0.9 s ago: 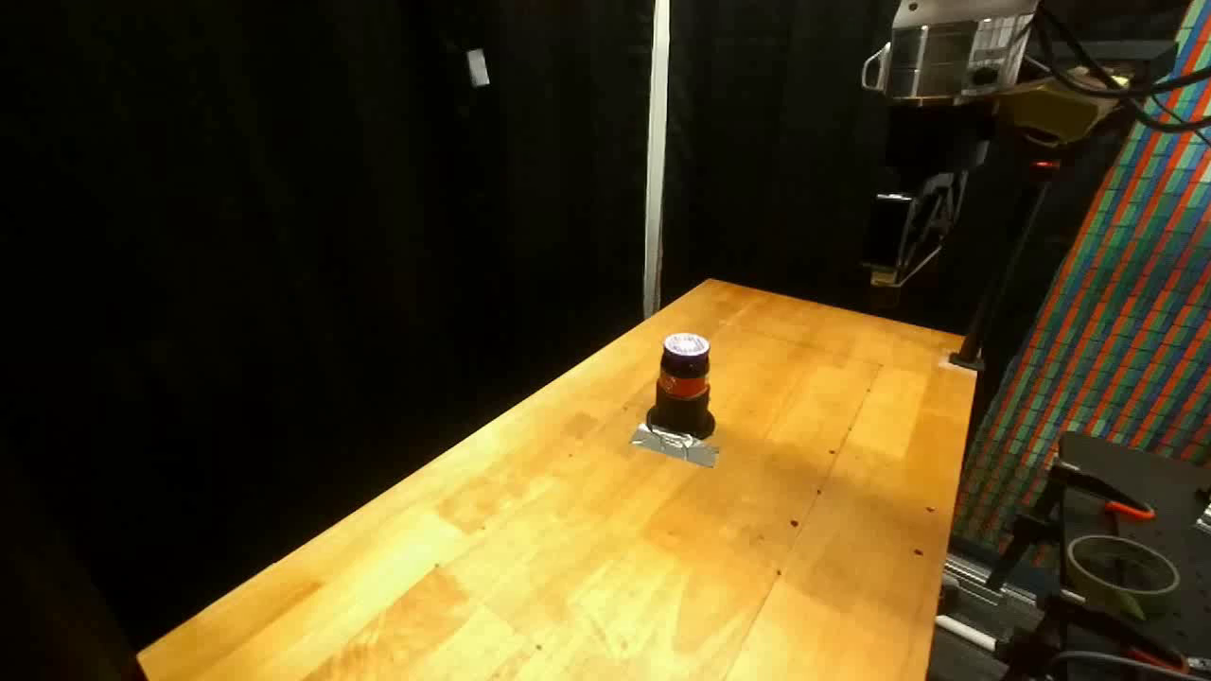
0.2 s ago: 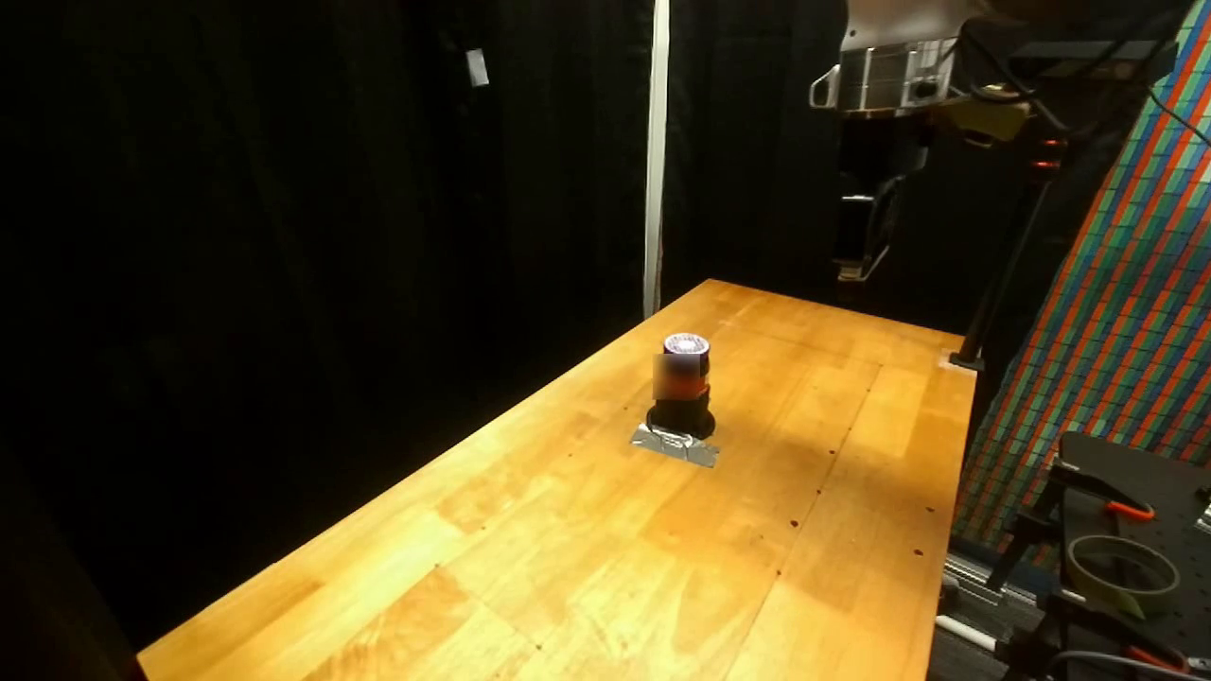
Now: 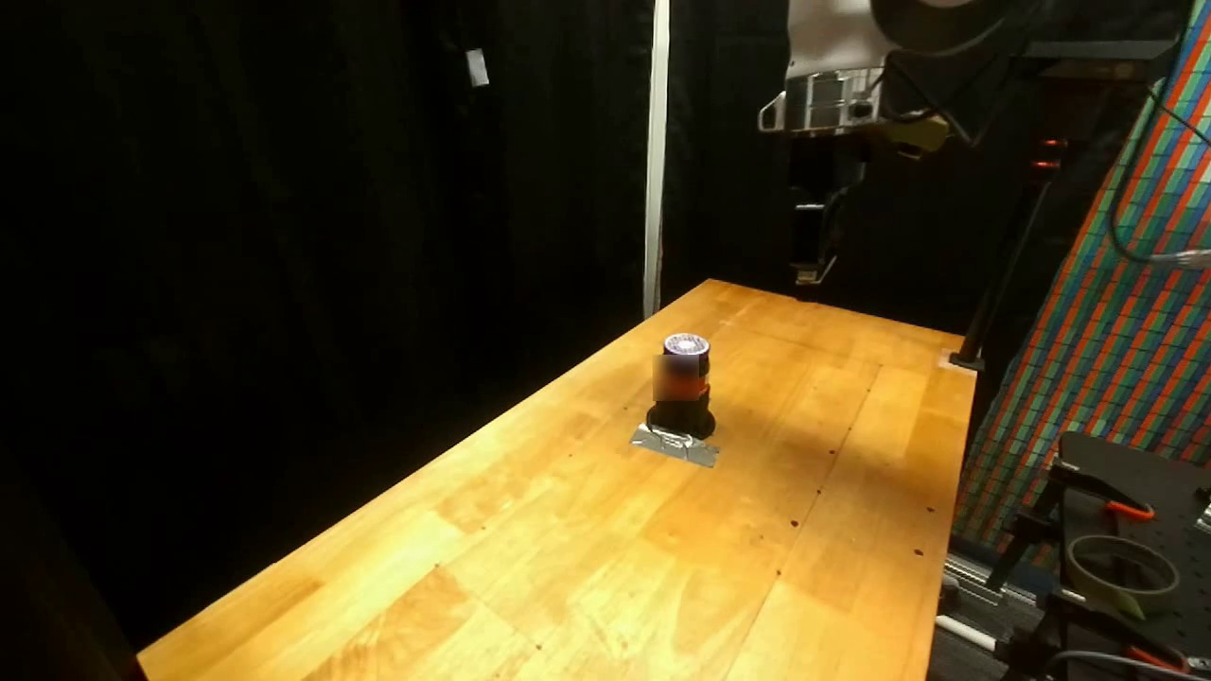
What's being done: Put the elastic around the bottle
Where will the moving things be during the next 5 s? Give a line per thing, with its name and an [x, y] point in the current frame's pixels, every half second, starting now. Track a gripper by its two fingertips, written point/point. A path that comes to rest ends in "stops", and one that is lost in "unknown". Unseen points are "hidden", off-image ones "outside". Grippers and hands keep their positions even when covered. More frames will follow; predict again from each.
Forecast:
thin elastic band: [815, 270] [734, 305] [668, 331] [664, 339] [689, 350] [692, 354] [695, 359] stops
gripper: [822, 277]/[807, 299] [737, 318]/[719, 335] [684, 335]/[659, 353] [680, 338]/[655, 360] [712, 351]/[691, 377] [717, 353]/[701, 378] [719, 353]/[703, 379] [727, 361]/[713, 389] [714, 367]/[704, 387] [731, 376]/[730, 380] [759, 316]/[758, 321]

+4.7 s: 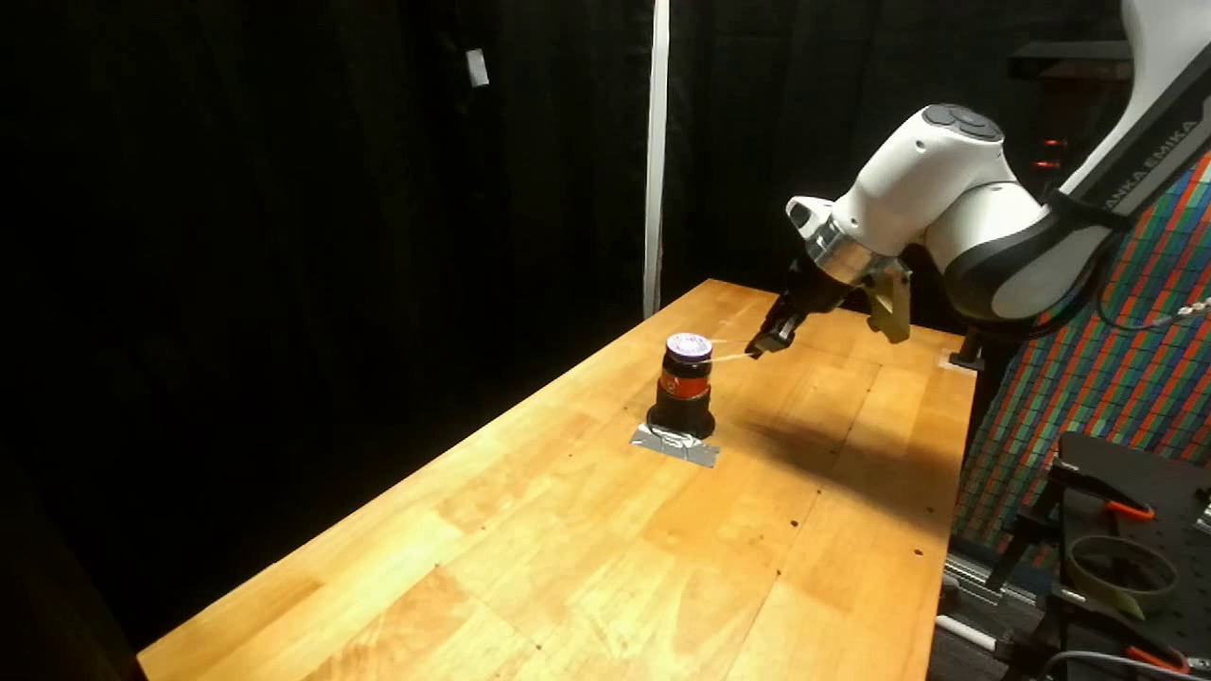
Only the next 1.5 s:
gripper: [751, 352]/[749, 356] [757, 302]/[756, 306] [762, 312]/[761, 317] [792, 369]/[791, 375]

